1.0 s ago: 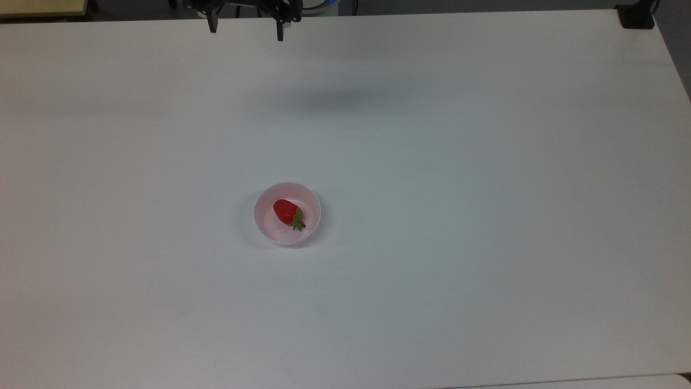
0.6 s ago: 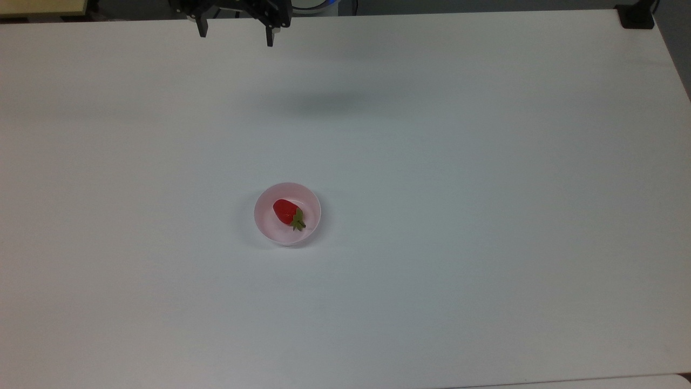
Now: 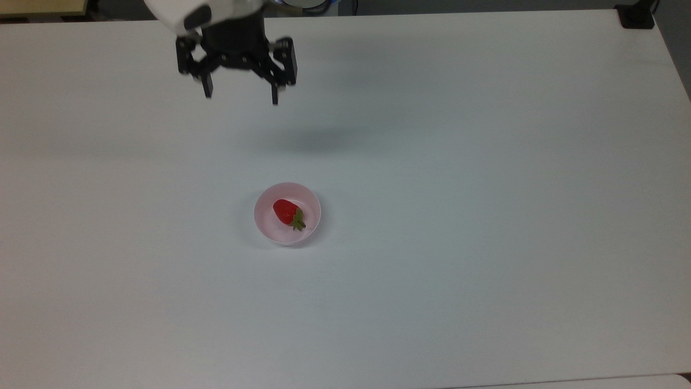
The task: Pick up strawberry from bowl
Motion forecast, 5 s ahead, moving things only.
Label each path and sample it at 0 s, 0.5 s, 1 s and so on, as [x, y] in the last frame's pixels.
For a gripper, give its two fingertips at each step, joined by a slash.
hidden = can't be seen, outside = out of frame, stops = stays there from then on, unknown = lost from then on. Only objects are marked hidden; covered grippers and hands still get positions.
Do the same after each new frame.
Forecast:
red toy strawberry: [288, 214] [288, 214] [288, 214] [289, 214] [289, 214] [287, 214] [287, 214] [284, 215] [282, 209] [248, 183] [188, 176]
gripper: [212, 92]/[272, 98] [263, 172]/[316, 167] [269, 204]/[309, 193] [272, 215]/[306, 203] [278, 219]/[302, 210] [278, 206]/[300, 199] [273, 209]/[305, 199] [269, 221]/[298, 214] [272, 218]/[295, 213] [243, 178]/[268, 175] [175, 177]/[199, 175]

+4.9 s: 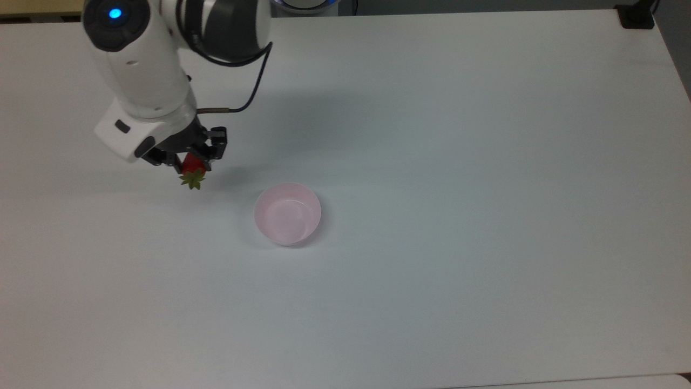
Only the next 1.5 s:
red toy strawberry: [193, 171] [174, 190] [157, 188] [125, 174]
gripper: [184, 171]/[208, 169] [166, 191]/[189, 190] [150, 192]/[196, 189] [156, 166]/[210, 171]

